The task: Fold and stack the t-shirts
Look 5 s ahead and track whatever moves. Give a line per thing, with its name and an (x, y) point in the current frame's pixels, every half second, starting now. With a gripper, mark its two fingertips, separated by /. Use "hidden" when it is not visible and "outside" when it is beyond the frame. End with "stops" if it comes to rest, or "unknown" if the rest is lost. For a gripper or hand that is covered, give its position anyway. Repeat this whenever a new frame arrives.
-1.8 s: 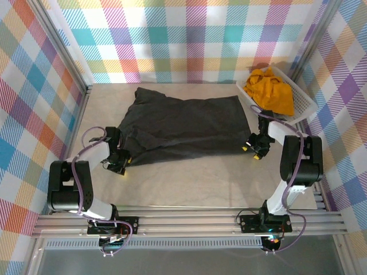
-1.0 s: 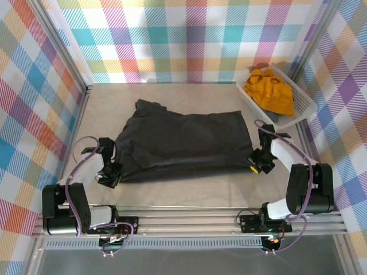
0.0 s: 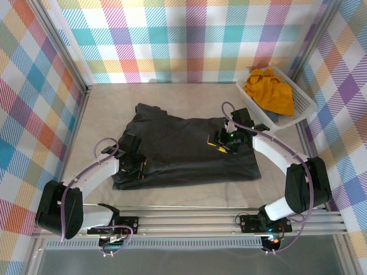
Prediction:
robot's left gripper: (142, 176)/(144, 165) (144, 169)/(144, 168) (160, 148)/(160, 147) (156, 142)/(166, 138) (134, 166)/(144, 149) (139, 158)/(146, 141) (137, 145)/(145, 129) (137, 135)/(145, 121) (134, 135)/(142, 123) (154, 157)/(154, 157) (162, 154)/(163, 153)
robot's right gripper: (210, 142)/(217, 147) (209, 142)/(216, 146) (209, 142)/(216, 146) (209, 143)/(215, 147) (203, 144)/(210, 149) (202, 144)/(209, 149) (202, 144)/(209, 149) (202, 145)/(209, 149) (202, 144)/(209, 148) (204, 144)/(209, 147) (214, 147)/(219, 150)

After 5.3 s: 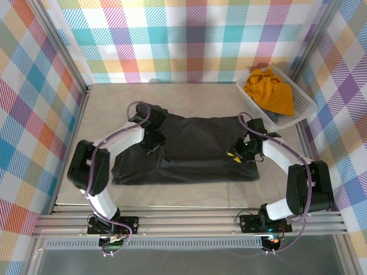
dark grey t-shirt: (183, 148) (183, 148) (177, 154) (175, 156) (174, 156) (174, 156) (174, 156) (175, 158) (175, 163) (175, 166) (175, 169)
robot's left gripper: (153, 150)/(159, 146) (126, 174)/(128, 171) (118, 179)/(120, 176) (105, 164)/(109, 156) (122, 115)/(126, 106) (132, 113)/(136, 107) (135, 112)/(135, 112) (134, 106)/(135, 106) (134, 117)/(134, 116) (116, 159)/(116, 159) (114, 169)/(114, 169)
robot's right gripper: (229, 154)/(233, 157) (235, 161)/(240, 165) (233, 163)/(239, 166) (227, 160)/(236, 164) (224, 119)/(232, 123) (228, 116)/(236, 121) (233, 121)/(240, 124) (237, 123)/(237, 123) (240, 122)/(240, 122) (245, 150)/(245, 150) (247, 152)/(247, 152)

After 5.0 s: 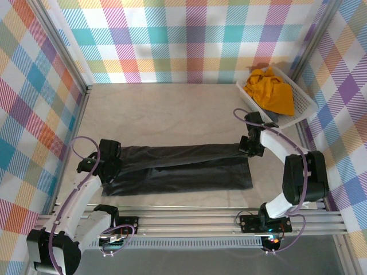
robot's left gripper: (114, 169)/(114, 169) (112, 179)/(118, 171) (117, 152)/(123, 145) (108, 151)/(115, 144) (110, 156)/(114, 151) (108, 148)/(108, 148) (99, 142)/(100, 141) (113, 151)/(117, 145) (117, 148)/(117, 148) (109, 150)/(109, 150) (108, 149)/(110, 146)
robot's right gripper: (247, 152)/(247, 152) (247, 158)/(253, 160) (241, 157)/(241, 158) (245, 163)/(246, 163) (242, 156)/(244, 158) (242, 156)/(244, 157) (244, 152)/(247, 153) (242, 146)/(245, 147) (242, 146)/(245, 147) (243, 148)/(245, 149) (240, 144)/(244, 146)

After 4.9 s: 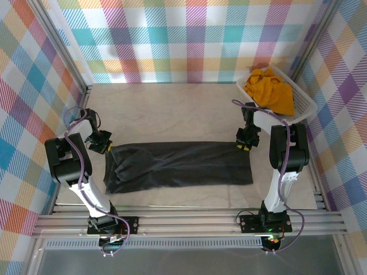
dark grey t-shirt: (177, 165) (177, 165) (177, 165) (178, 164) (180, 158) (180, 146) stops
robot's left gripper: (108, 148)/(109, 148) (108, 141)/(114, 133) (138, 148)/(147, 145) (133, 149)/(141, 148) (135, 147)/(141, 145) (136, 136)/(145, 132) (137, 133)/(149, 128) (141, 134)/(144, 133) (144, 140)/(145, 140) (156, 157)/(157, 157) (150, 159)/(154, 156)
robot's right gripper: (242, 147)/(245, 148) (234, 133)/(240, 135) (227, 137)/(233, 139) (221, 144)/(227, 145) (221, 138)/(226, 140) (219, 122)/(225, 123) (217, 123)/(223, 125) (215, 126)/(221, 127) (216, 127)/(222, 129) (217, 132)/(223, 134) (226, 140)/(232, 143)

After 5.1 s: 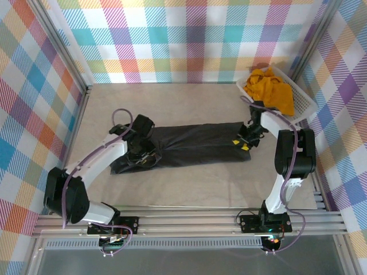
robot's left gripper: (145, 159)/(150, 154) (119, 161)/(125, 153) (125, 163)/(131, 153) (133, 161)/(134, 160) (127, 187)/(135, 177) (149, 159)/(153, 155) (158, 169)/(161, 167) (157, 170)/(163, 168) (112, 147)/(119, 140) (114, 141)/(119, 137) (111, 139)/(117, 135)
robot's right gripper: (235, 143)/(241, 147) (242, 141)/(245, 144) (245, 138)/(245, 138) (242, 136)/(245, 138) (229, 136)/(233, 138) (230, 138)/(233, 140) (230, 140)/(234, 142) (230, 140)/(234, 142) (232, 139)/(237, 142) (232, 144)/(237, 146) (232, 142)/(237, 145)

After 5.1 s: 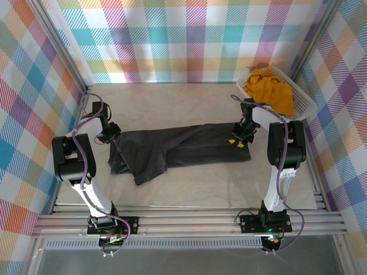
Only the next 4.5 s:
robot's left gripper: (112, 139)/(116, 135) (111, 132)/(112, 131) (109, 131)/(110, 131) (104, 134)/(109, 126) (123, 169)/(129, 163) (126, 178)/(131, 172) (131, 180)/(136, 175) (128, 169)/(128, 169) (116, 156)/(116, 156) (112, 158)/(113, 158)
robot's right gripper: (232, 142)/(237, 145) (233, 143)/(238, 146) (233, 144)/(238, 146) (232, 142)/(237, 144) (232, 136)/(237, 138) stops

